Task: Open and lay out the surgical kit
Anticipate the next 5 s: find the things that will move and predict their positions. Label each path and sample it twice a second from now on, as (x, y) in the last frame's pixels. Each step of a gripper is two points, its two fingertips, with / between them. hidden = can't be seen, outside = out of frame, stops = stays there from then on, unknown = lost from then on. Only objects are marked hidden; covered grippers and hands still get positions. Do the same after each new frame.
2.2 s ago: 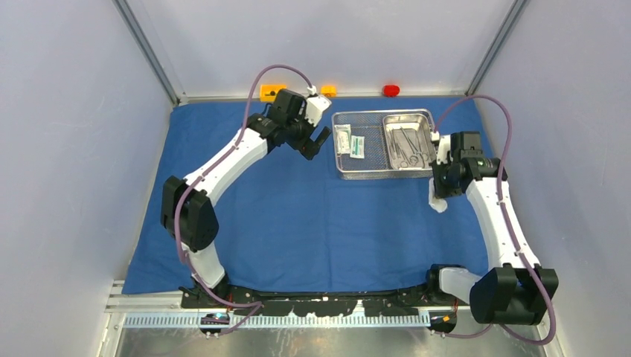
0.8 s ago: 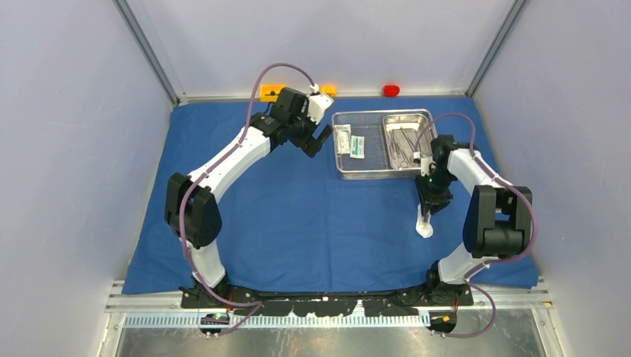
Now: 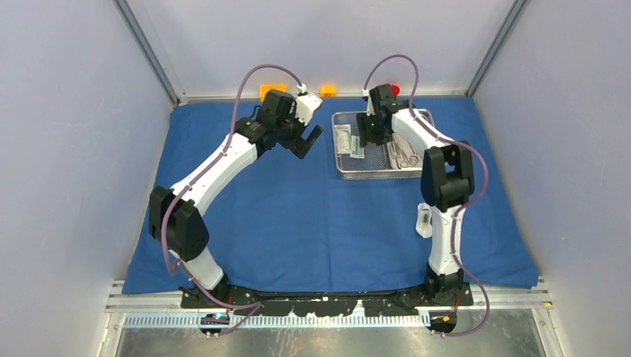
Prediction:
small green-striped packet: (357, 147) (357, 147) (357, 147) (358, 145) (365, 144) (399, 161) (401, 200) (404, 210) (407, 214) stops
robot's right gripper: (362, 146)/(376, 144) (354, 145)/(369, 144) (355, 144)/(364, 144) (358, 142)/(358, 142) (366, 133)/(366, 133) (408, 159)/(408, 159) (406, 199)/(406, 199) (412, 207)/(412, 207) (412, 209)/(413, 209) (412, 208)/(416, 210) (403, 186)/(411, 188)

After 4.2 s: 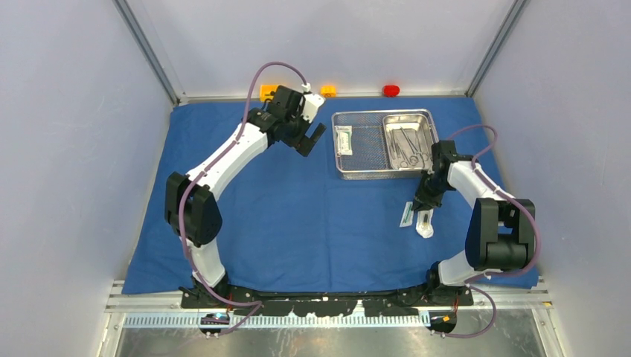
long white gauze packet: (344, 140) (344, 140) (344, 140) (344, 140) (344, 140) (344, 140) (345, 141) (351, 136) (367, 146) (381, 187) (388, 211)
robot's right gripper: (413, 209)/(414, 210) (413, 203)/(418, 205) (384, 160)/(394, 161) (355, 140)/(367, 140) (346, 134)/(358, 134) (343, 138)/(352, 138) (348, 138)/(348, 138) (356, 136)/(356, 136) (375, 132)/(375, 132) (394, 197)/(394, 197) (395, 208)/(395, 208)

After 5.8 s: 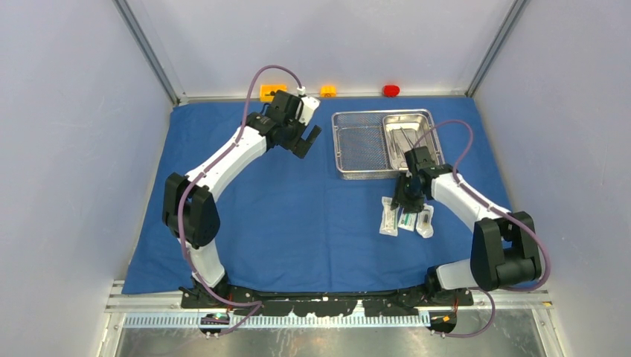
robot's left gripper: (280, 134)/(304, 150) (281, 137)/(305, 153) (288, 146)/(310, 161) (291, 147)/(312, 163) (292, 146)/(312, 162) (292, 145)/(312, 161) (293, 143)/(313, 159) (297, 140)/(318, 154) (302, 135)/(323, 149) (310, 132)/(331, 142) (316, 131)/(338, 138)
robot's right gripper: (393, 208)/(403, 211) (395, 151)/(416, 153) (409, 129)/(422, 129) (404, 141)/(414, 140) (411, 143)/(417, 143) (413, 143)/(415, 143) (412, 141)/(414, 141) (412, 140)/(414, 139) (413, 130)/(415, 130) (411, 116)/(411, 116) (397, 117)/(399, 117)

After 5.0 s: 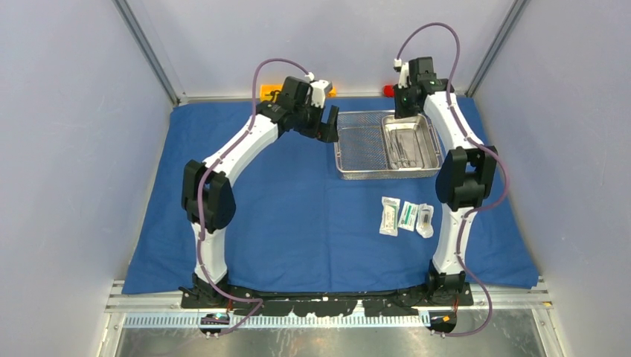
thin metal tweezers: (398, 145) (398, 145) (400, 145) (403, 139) (404, 130) (386, 144) (361, 167) (350, 172) (347, 175) stops
robot's left gripper: (316, 132)/(337, 138) (307, 139)/(328, 147) (307, 139)/(327, 147) (307, 137)/(328, 145) (309, 130)/(330, 139) (313, 132)/(333, 140) (331, 154)/(345, 156) (336, 161)/(346, 160) (333, 148)/(340, 146) (336, 149)/(340, 147) (341, 151)/(343, 150)
robot's right gripper: (397, 117)/(399, 117) (396, 138)/(402, 137) (400, 137)/(401, 137) (404, 130)/(406, 130) (399, 118)/(400, 118) (389, 129)/(390, 130) (354, 158)/(355, 158) (348, 159)/(348, 159) (344, 163)/(345, 163) stops

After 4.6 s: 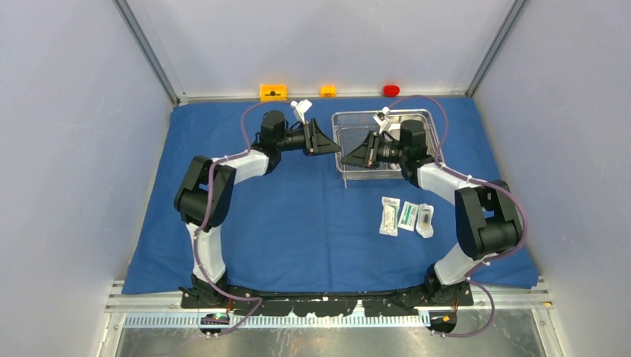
thin metal tweezers: (344, 173) (342, 176) (339, 185) (330, 215) (328, 222) (325, 223) stops
robot's left gripper: (338, 150)/(341, 148) (342, 151)/(343, 151) (340, 160)/(340, 160) (332, 196)/(332, 196) (330, 205)/(330, 205) (325, 201)/(325, 201) (325, 201)/(325, 200) (323, 205)/(325, 203) (318, 204)/(322, 202) (316, 204)/(323, 202) (305, 184)/(319, 186)
robot's right gripper: (342, 161)/(342, 161) (342, 162)/(342, 162) (347, 173)/(352, 173) (365, 179)/(371, 176) (368, 183)/(374, 180) (368, 185)/(375, 182) (368, 186)/(375, 183) (368, 187)/(375, 184) (368, 188)/(374, 185) (369, 187)/(376, 184) (390, 147)/(402, 145)

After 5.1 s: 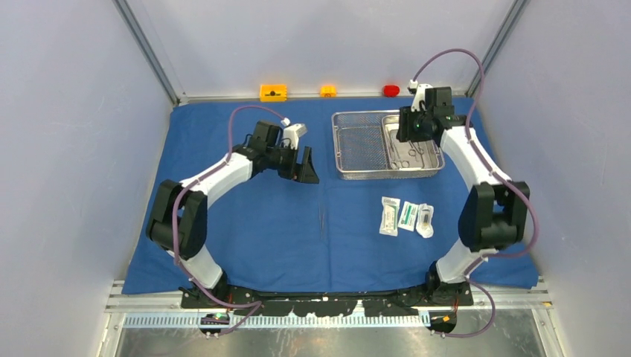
robot's left gripper: (303, 177)/(318, 181) (301, 174)/(317, 180) (301, 173)/(317, 179) (301, 174)/(317, 180) (302, 169)/(317, 176) (301, 171)/(317, 178) (302, 172)/(317, 178) (304, 169)/(319, 175) (312, 163)/(327, 166) (328, 153)/(343, 154) (358, 133)/(370, 129)
robot's right gripper: (398, 137)/(410, 136) (409, 144)/(420, 143) (409, 144)/(419, 143) (409, 143)/(417, 143) (414, 143)/(414, 143) (412, 143)/(413, 143) (413, 141)/(413, 141) (411, 142)/(412, 142) (410, 143)/(411, 143) (411, 137)/(411, 137) (409, 135)/(409, 135)

